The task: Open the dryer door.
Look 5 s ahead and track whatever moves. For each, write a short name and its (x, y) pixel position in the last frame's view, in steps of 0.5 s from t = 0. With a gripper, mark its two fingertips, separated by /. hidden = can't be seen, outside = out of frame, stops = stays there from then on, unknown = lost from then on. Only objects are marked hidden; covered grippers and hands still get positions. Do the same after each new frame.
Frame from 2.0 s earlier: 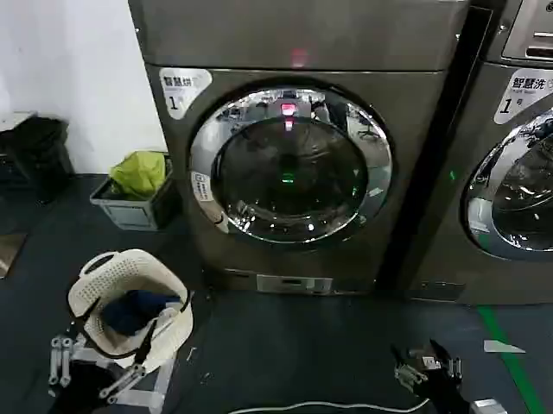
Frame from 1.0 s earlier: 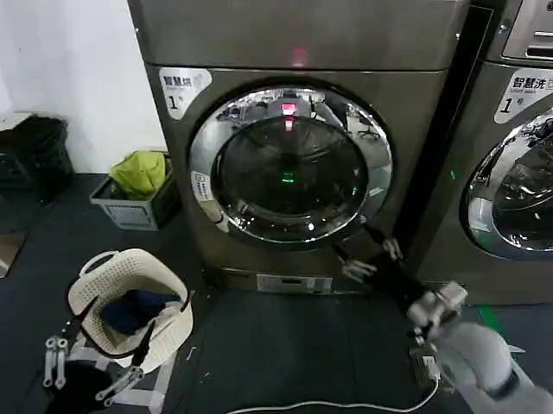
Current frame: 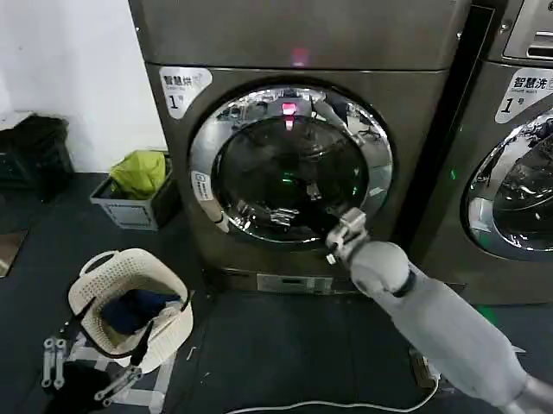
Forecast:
round chrome-rimmed glass dryer door: (291, 165) (291, 165) (291, 165) (291, 165) (291, 165) (291, 165) (289, 165) (285, 169) (280, 177) (280, 187) (287, 200)
left gripper: (95, 297)/(153, 321) (96, 297)/(153, 322) (96, 298)/(153, 322) (95, 298)/(152, 322) (95, 298)/(152, 322) (94, 298)/(151, 322) (94, 299)/(151, 322) (90, 292)/(146, 313) (77, 271)/(133, 290) (64, 243)/(119, 262) (72, 220)/(122, 236)
right gripper: (258, 204)/(291, 177) (240, 201)/(274, 174) (225, 198)/(260, 171) (213, 196)/(246, 171) (203, 194)/(235, 171) (195, 194)/(227, 171) (186, 198)/(218, 174) (180, 212)/(209, 184) (179, 239)/(205, 202) (190, 264)/(209, 222) (217, 290)/(221, 242)

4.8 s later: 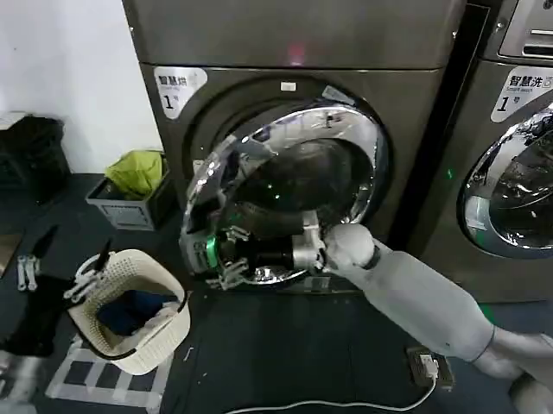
round chrome-rimmed glass dryer door: (283, 195) (293, 208) (296, 211) (295, 211) (306, 224) (332, 245) (396, 265) (454, 267) (480, 250) (492, 232) (493, 227)
left gripper: (57, 225)/(111, 239) (95, 213)/(140, 232) (146, 197)/(184, 232) (196, 188)/(226, 229) (234, 191)/(264, 235) (270, 202)/(307, 252) (326, 210)/(359, 258) (384, 216)/(418, 263) (425, 223)/(459, 265) (454, 228)/(491, 268) (398, 240)/(439, 282)
right gripper: (203, 281)/(213, 235) (238, 304)/(234, 251) (270, 290)/(262, 243) (335, 282)/(330, 237) (445, 321)/(440, 270) outside outside outside outside outside outside

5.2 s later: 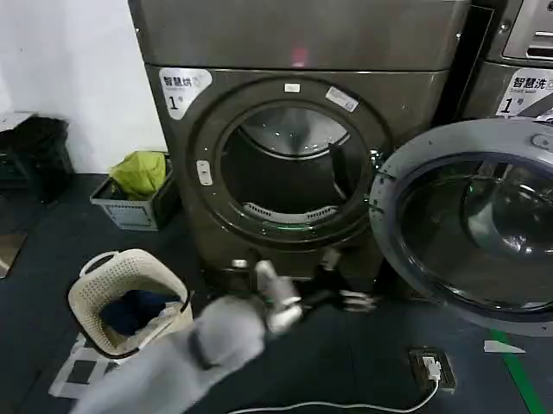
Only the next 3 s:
left gripper: (356, 247)/(397, 290) (227, 248)/(257, 270) (198, 264)/(217, 282) (168, 280)/(177, 294) (155, 279)/(160, 295) (145, 280)/(142, 300) (142, 283)/(134, 304)

